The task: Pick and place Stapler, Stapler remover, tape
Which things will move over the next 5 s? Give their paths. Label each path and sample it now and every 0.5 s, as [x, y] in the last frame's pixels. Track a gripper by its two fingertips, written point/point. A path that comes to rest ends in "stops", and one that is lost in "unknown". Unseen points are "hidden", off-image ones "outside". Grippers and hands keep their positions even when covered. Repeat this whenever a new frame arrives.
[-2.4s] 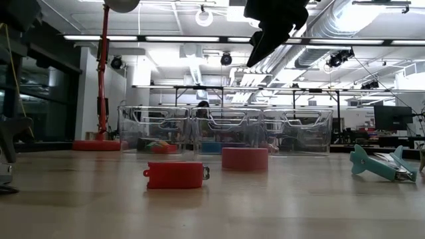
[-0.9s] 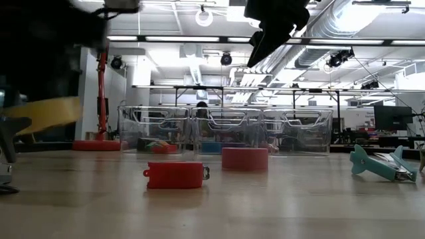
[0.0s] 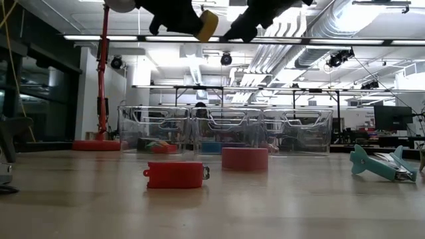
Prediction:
yellow tape roll: [207, 26] [211, 16] [213, 5] [216, 5] [223, 24] [229, 65] [235, 105] [236, 126] [233, 141] [234, 147] [234, 147]
robot's left gripper: [203, 32]/[205, 31] [208, 24]/[209, 23] [210, 14]/[212, 12] [211, 13]/[215, 9] [202, 13]/[211, 3] [176, 25]/[186, 19] [162, 45]/[172, 43] [157, 63]/[166, 60] [153, 72]/[160, 68] stops
robot's right gripper: [232, 25]/[225, 34] outside/[211, 10] outside outside [216, 7]/[216, 9] [224, 60]/[224, 62] [225, 107]/[226, 108] [227, 125]/[228, 126] [228, 127]/[232, 128] [232, 123]/[237, 125] [239, 77]/[244, 80]

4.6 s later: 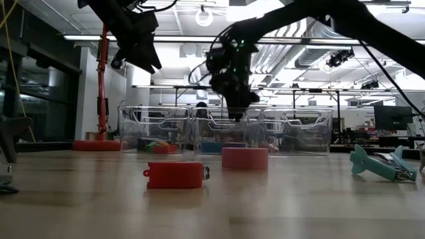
pink tape roll: [245, 159] [245, 159] [245, 159] [245, 159] [245, 159] [245, 159] [246, 159] [251, 156] [243, 129] [217, 81] [218, 92]
robot's left gripper: [154, 72]/[160, 68] [152, 74]/[157, 69] [143, 78]/[150, 73] [136, 80]/[144, 72] [135, 75]/[144, 65] [135, 75]/[143, 65] [135, 75]/[142, 66] [135, 75]/[140, 66] [131, 77]/[135, 68] stops
robot's right gripper: [232, 117]/[237, 119] [242, 68]/[247, 72] [249, 49]/[254, 54] [253, 86]/[259, 91] [253, 115]/[263, 121] [258, 142]/[273, 148] [249, 149]/[266, 154] [260, 163]/[271, 165] [247, 142]/[250, 143] [222, 85]/[223, 86] [217, 94]/[218, 94]

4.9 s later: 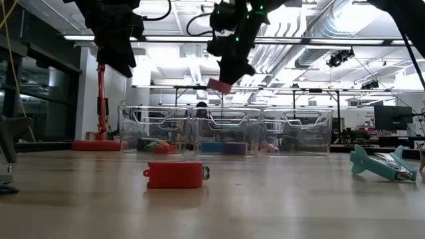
pink tape roll: [219, 86] [215, 115] [214, 130] [214, 139] [214, 148] stops
robot's left gripper: [130, 76]/[134, 67] [134, 75]/[139, 65] [136, 74]/[143, 63] [135, 74]/[144, 63] [135, 74]/[143, 64] [136, 74]/[142, 64] [137, 73]/[141, 63] [134, 74]/[135, 64] [130, 75]/[131, 66] [122, 75]/[122, 65] [111, 70]/[111, 59]
robot's right gripper: [219, 90]/[220, 90] [212, 116]/[212, 116] [207, 128]/[208, 128] [215, 143]/[215, 143] [222, 121]/[224, 121] [257, 74]/[263, 79] [303, 35]/[311, 44] outside outside outside outside

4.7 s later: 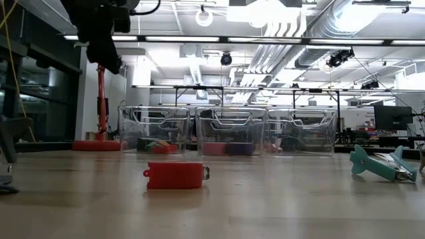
dark blue tape roll: hidden hidden hidden hidden [286, 86] [273, 94] [251, 108] [228, 122] [220, 133] [216, 139] [216, 139]
robot's left gripper: [117, 73]/[116, 62] [110, 70]/[110, 59] [110, 70]/[111, 58] [113, 68]/[111, 58] [133, 41]/[126, 25] stops
robot's right gripper: outside outside outside outside [316, 79]/[318, 80] [245, 78]/[246, 80] [220, 100]/[221, 101] [215, 120]/[216, 121] [217, 122]/[221, 125] [215, 108]/[219, 112] [228, 100]/[231, 103]

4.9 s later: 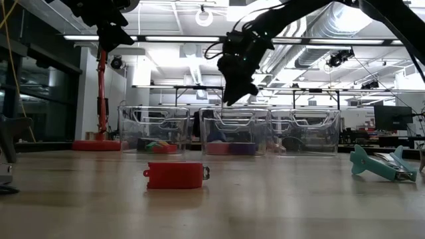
beige staple remover: [424, 159] [424, 159] [424, 159] [424, 159] [424, 159] [424, 159] [423, 159] [419, 159] [413, 159] [404, 157] [379, 137]
robot's right gripper: [223, 100]/[227, 103] [252, 74]/[254, 78] [296, 32]/[293, 38] [401, 53]/[382, 65] outside outside outside/[413, 164] outside/[407, 171] outside/[411, 174] outside/[418, 174] outside/[410, 163]

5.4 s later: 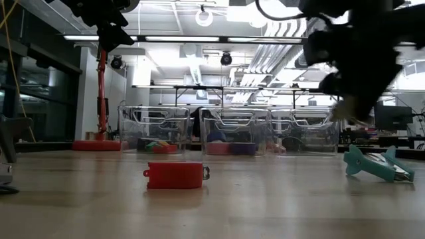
beige staple remover: [349, 112] [291, 91] [287, 104] [290, 125] [292, 139] [292, 142] [291, 147] stops
robot's right gripper: [359, 120]/[353, 123] [288, 97]/[289, 99] [282, 104]/[282, 105] [290, 132]/[291, 132] [291, 139]/[294, 140] [290, 137]/[296, 140] [285, 119]/[294, 123] [282, 90]/[294, 95] [289, 76]/[307, 81] [325, 97]/[356, 97] [335, 132]/[392, 134]

